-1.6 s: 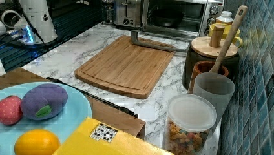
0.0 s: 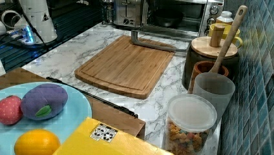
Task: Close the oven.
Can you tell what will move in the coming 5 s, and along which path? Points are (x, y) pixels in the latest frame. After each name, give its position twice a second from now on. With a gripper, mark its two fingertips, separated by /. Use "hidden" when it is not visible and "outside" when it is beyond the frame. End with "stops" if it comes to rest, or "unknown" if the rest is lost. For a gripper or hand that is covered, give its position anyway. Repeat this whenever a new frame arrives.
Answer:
toaster oven door: (164, 36) (164, 36) (164, 36) (164, 36) (164, 36) (164, 36) (164, 36) (165, 34) (166, 31) (168, 27) (170, 23)
robot gripper: outside outside (141, 45)/(148, 47) (145, 44)/(151, 46) (151, 42)/(157, 44) (151, 43)/(156, 45) (150, 44)/(154, 46) (150, 42)/(153, 43) (152, 35)/(156, 36) (157, 25)/(160, 26) (161, 15)/(165, 15)

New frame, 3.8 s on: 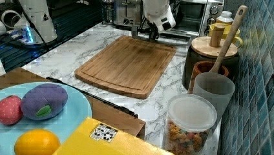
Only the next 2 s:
toaster oven door: (165, 33) (167, 29) (169, 25) (171, 21) (172, 18)
robot gripper: (150, 39)/(154, 41) (155, 29)/(158, 30) (160, 19)/(163, 20) (165, 10)/(168, 10) (168, 5)/(171, 5)

